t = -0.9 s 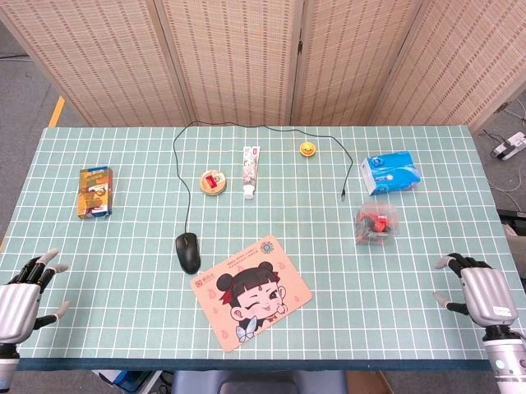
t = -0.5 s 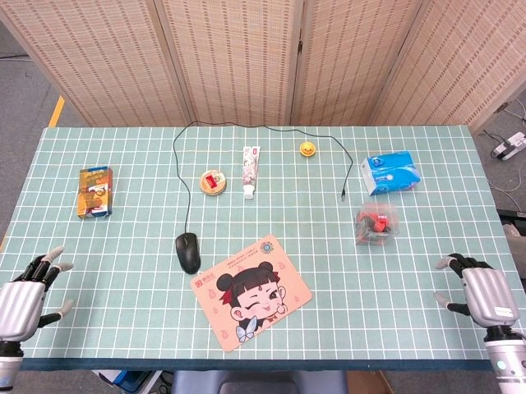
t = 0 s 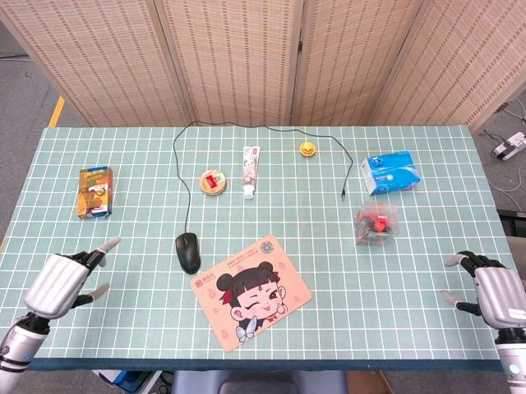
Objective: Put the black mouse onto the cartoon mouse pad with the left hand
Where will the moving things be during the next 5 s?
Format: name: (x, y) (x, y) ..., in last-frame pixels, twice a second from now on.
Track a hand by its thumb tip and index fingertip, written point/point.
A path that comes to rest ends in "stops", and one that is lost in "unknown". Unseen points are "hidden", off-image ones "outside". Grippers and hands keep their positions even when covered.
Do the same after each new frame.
black wired mouse: (188, 253) (188, 253) (188, 253) (188, 253) (188, 253) (188, 253) (188, 253) (185, 253) (186, 256) (196, 268) (215, 281)
left robot hand: (108, 286)/(119, 239) (136, 277)/(168, 242) (167, 270)/(197, 245) (186, 270)/(211, 252) (188, 268)/(212, 249) (190, 268)/(212, 248) (190, 268)/(208, 247) (190, 268)/(202, 251) (193, 270)/(203, 256) (203, 283)/(214, 269) (225, 297)/(235, 283)
right robot hand: (442, 291)/(445, 263) (447, 293)/(451, 264) (455, 291)/(459, 263) (459, 290)/(464, 261) (461, 290)/(467, 261) (463, 290)/(468, 261) (463, 289)/(469, 261) (463, 289)/(469, 261) (463, 289)/(469, 261) (465, 290)/(472, 262) (471, 293)/(479, 263)

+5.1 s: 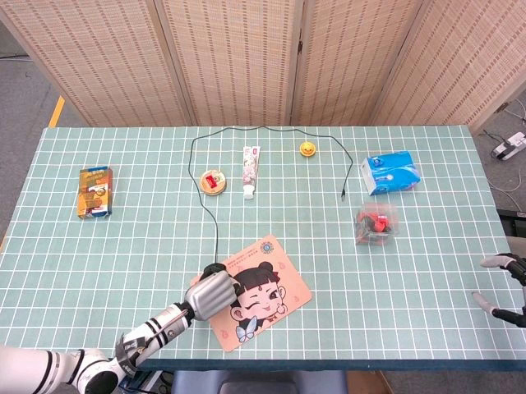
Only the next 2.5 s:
black wired mouse: (219, 283) (244, 290) (252, 292) stops
left robot hand: (229, 300)/(240, 286) (255, 306)/(265, 293) (258, 305)/(273, 290) (237, 299)/(252, 273) (175, 277)/(203, 248) (106, 286)/(118, 240)
right robot hand: (473, 293)/(481, 263) (491, 291)/(501, 260) (500, 290)/(512, 260) (487, 291)/(498, 262) (468, 295)/(474, 265) (454, 298)/(457, 269)

